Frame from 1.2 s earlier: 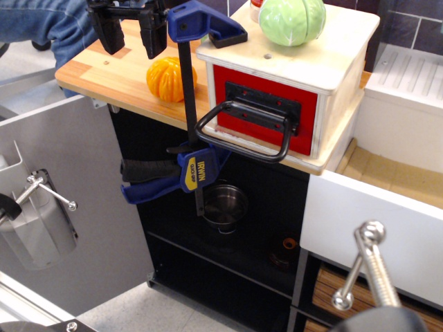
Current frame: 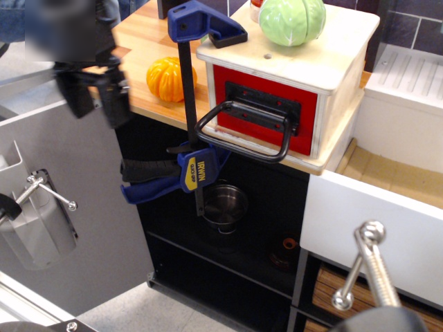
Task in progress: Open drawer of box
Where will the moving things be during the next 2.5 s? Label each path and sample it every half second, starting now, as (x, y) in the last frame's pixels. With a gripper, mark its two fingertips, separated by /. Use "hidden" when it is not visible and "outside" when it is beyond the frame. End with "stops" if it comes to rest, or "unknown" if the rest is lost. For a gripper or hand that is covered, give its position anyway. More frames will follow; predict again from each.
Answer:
red drawer with black handle: (263, 112) (263, 112) (263, 112) (263, 112) (261, 115) (251, 129)
black robot gripper: (82, 115)/(120, 125) (140, 120)/(181, 129) (181, 123)/(227, 133) (211, 136)/(257, 150) (215, 140)/(261, 154) (201, 163)/(246, 178)

